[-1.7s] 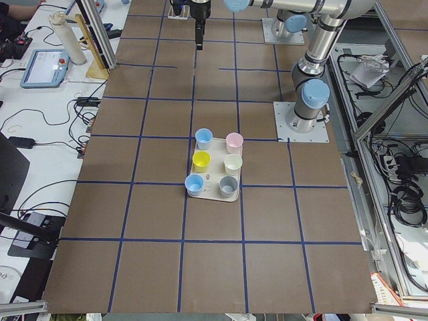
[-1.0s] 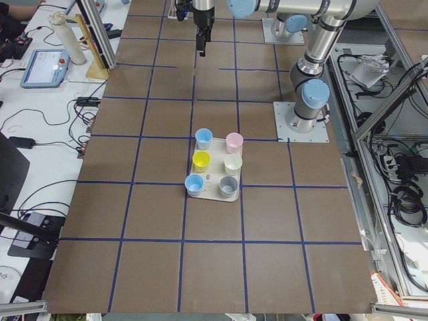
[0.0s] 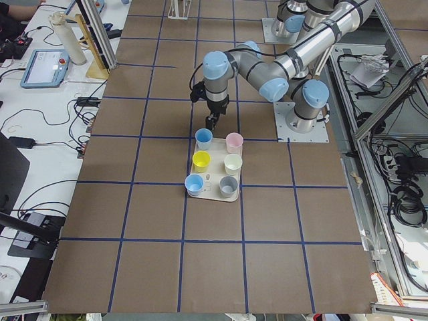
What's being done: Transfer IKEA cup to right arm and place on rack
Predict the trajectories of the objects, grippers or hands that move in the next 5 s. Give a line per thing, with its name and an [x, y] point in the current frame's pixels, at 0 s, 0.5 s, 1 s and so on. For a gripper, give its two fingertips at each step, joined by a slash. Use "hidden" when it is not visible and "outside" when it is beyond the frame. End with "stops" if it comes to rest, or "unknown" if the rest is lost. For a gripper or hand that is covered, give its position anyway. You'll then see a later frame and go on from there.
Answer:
pink cup: [234, 142] [234, 142] [234, 142] [234, 142] [234, 142] [233, 137] [229, 118] [222, 81] [213, 40] [209, 18] hidden
robot's left gripper: [214, 129]/[223, 114] [220, 147]/[230, 133] [221, 150]/[231, 136] [223, 153]/[232, 141] [227, 151]/[230, 146] [229, 148]/[229, 148] [226, 132]/[226, 132] [219, 85]/[219, 85] [210, 48]/[210, 47] [209, 18]/[209, 17] [209, 2]/[209, 2]

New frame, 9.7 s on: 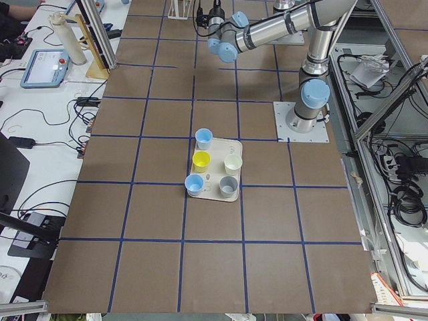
robot's left gripper: outside outside outside outside outside outside outside [211, 1]/outside [208, 21]/[208, 3] [207, 39]/[206, 20] [201, 57]/[201, 39]

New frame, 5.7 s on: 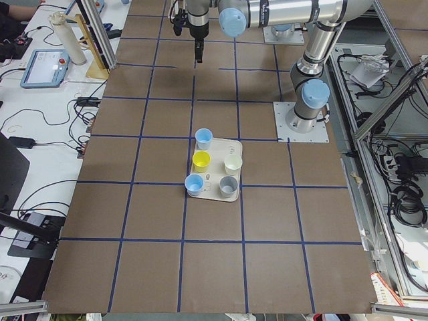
robot's left gripper: [200, 62]/[201, 47] [206, 57]/[206, 43] [201, 52]/[201, 39] [198, 49]/[199, 36] [198, 49]/[199, 36] [197, 49]/[199, 35] [198, 54]/[200, 40] stops

